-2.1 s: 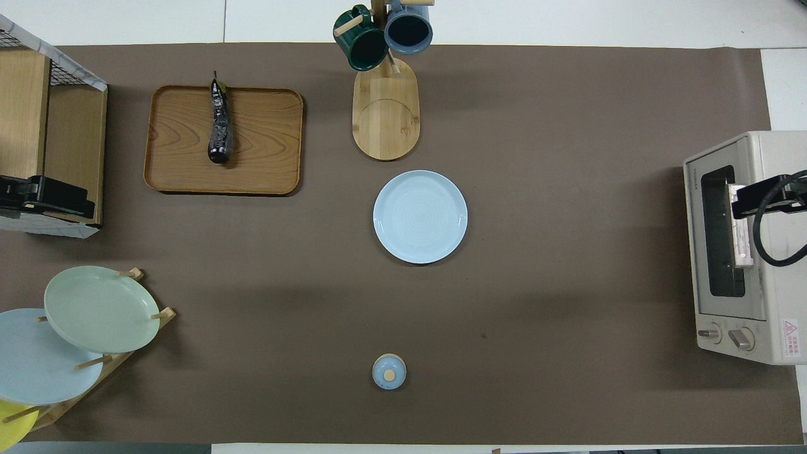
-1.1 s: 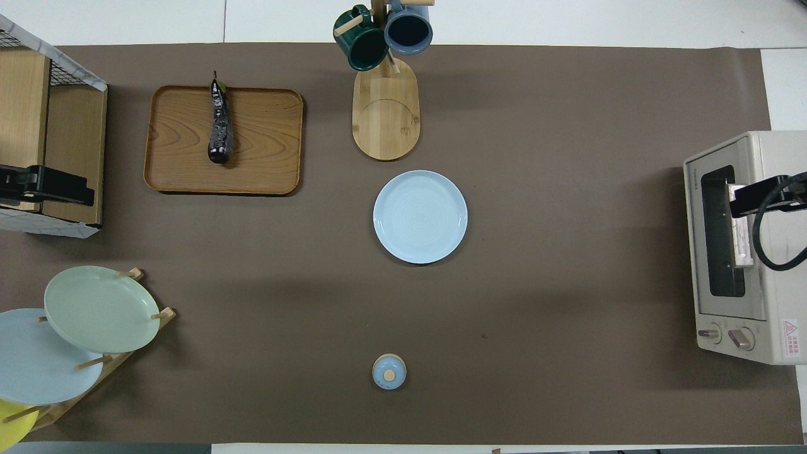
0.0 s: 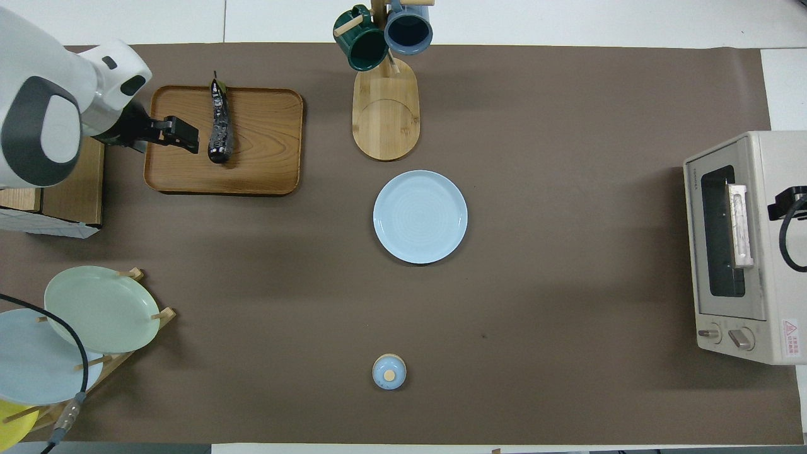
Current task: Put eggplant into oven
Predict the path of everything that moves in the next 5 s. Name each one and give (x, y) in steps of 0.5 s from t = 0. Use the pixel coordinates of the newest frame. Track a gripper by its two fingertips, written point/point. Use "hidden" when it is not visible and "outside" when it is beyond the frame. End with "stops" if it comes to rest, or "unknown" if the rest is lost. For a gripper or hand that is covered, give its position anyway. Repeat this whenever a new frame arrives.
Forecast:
dark purple eggplant: (219, 124) (219, 124) (219, 124) (219, 124) (216, 115) (252, 125) (348, 175) (400, 211) (418, 216) stops
oven door with glass window: (724, 230) (724, 230) (724, 230) (723, 230) (696, 231) (669, 234) (659, 236) stops
robot's left gripper: (192, 145)/(144, 145) (232, 137)/(189, 136) (239, 140)/(197, 140) (238, 146)/(206, 145) (228, 137)/(210, 137) (259, 144)/(238, 146) (372, 195)/(350, 199) (417, 229)/(396, 233) (437, 238)/(417, 241) (443, 234)/(409, 239) (405, 204)/(360, 210)
robot's right gripper: (800, 212)/(774, 213) (761, 228)/(760, 228) (744, 228)/(743, 228) (733, 226)/(732, 226) (681, 222)/(680, 222) (629, 219)/(629, 219) (613, 222)/(612, 222) (601, 225)/(601, 224) (581, 209)/(580, 209) (574, 203)/(567, 201) (526, 191)/(518, 190)

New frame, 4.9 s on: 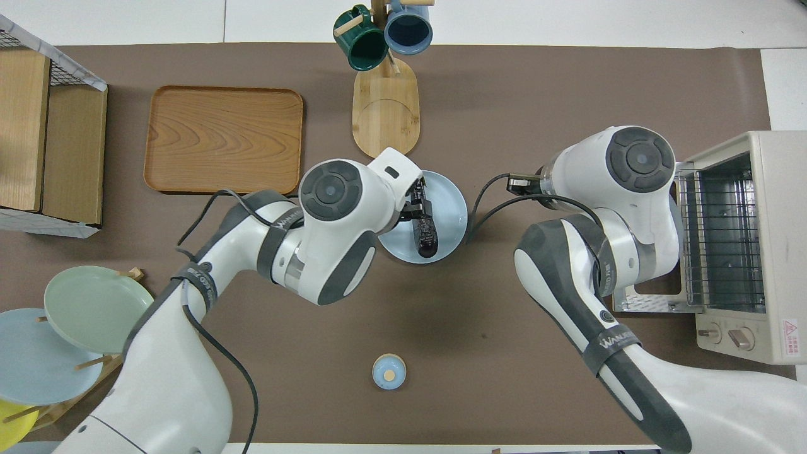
dark purple eggplant: (421, 217) (419, 218) hidden hidden (427, 220) (451, 223) (522, 212) hidden hidden hidden hidden
light blue plate: (420, 217) (420, 217) (420, 217) (420, 217) (426, 221) (447, 229) (520, 223) hidden hidden (714, 236) (716, 238)
robot's left gripper: (419, 211)/(374, 217) (338, 181)/(294, 189) (260, 156)/(218, 167) (188, 132)/(147, 149) (167, 135)/(149, 143) (138, 146)/(137, 146) (152, 144)/(119, 147) (158, 144)/(107, 148) (143, 156)/(86, 156) (125, 203)/(61, 199) (130, 220)/(66, 216)
robot's right gripper: (534, 195)/(526, 194) (444, 200)/(431, 199) (388, 212)/(365, 211) (388, 221)/(366, 220) (385, 229)/(376, 229) (398, 230)/(397, 230) (493, 207)/(492, 207) (639, 212)/(638, 212) (688, 224)/(687, 223) (684, 228)/(668, 228) (615, 210)/(602, 209)

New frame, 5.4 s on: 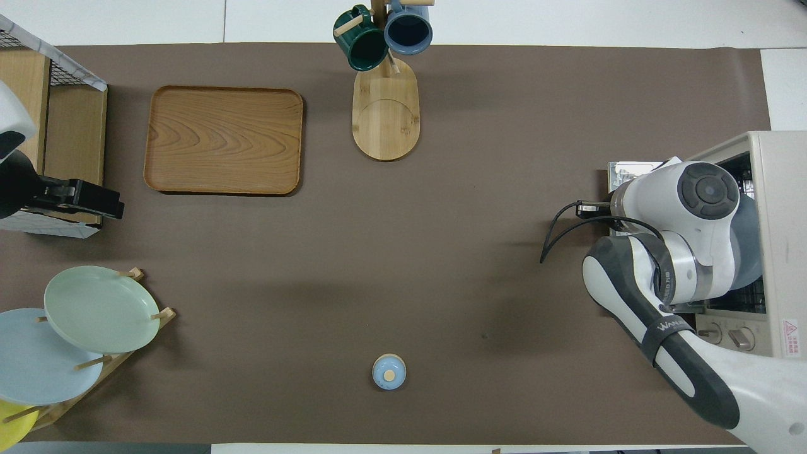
light blue plate: (719, 240) (725, 239) hidden hidden (757, 237) stops
oven door with glass window: (653, 237) (655, 236) (678, 233) (722, 230) stops
robot's left gripper: (115, 208)/(47, 204) (117, 207)/(49, 203) (114, 207)/(47, 203) (113, 204)/(44, 205) (98, 205)/(60, 206) (77, 204)/(76, 204) (99, 201)/(47, 203) (103, 199)/(35, 201) stops
robot's right gripper: (598, 218)/(589, 216) (605, 220)/(601, 220) (640, 213)/(636, 213) (731, 205)/(724, 206) (753, 209)/(717, 211) (790, 211)/(723, 215) outside/(737, 212) outside/(748, 215) outside/(741, 213) (792, 207)/(723, 213) (798, 208)/(728, 213)

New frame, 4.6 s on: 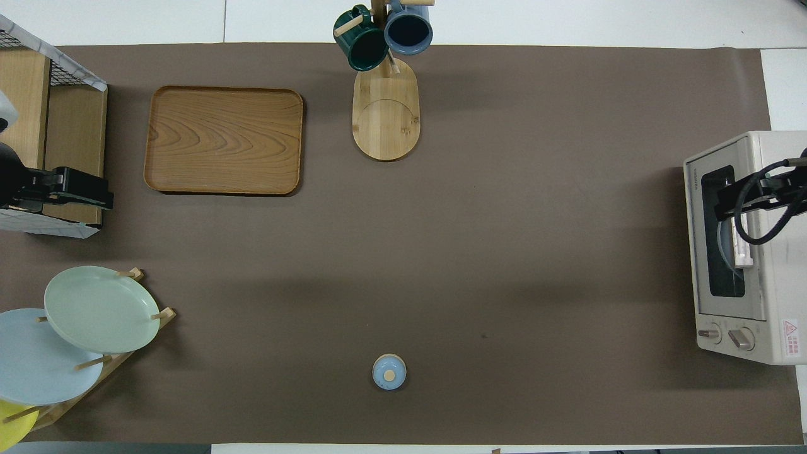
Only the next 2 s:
robot's right gripper: (790, 207)/(722, 213) (802, 210)/(731, 215) (805, 213)/(734, 218) outside/(738, 217) outside/(746, 217)

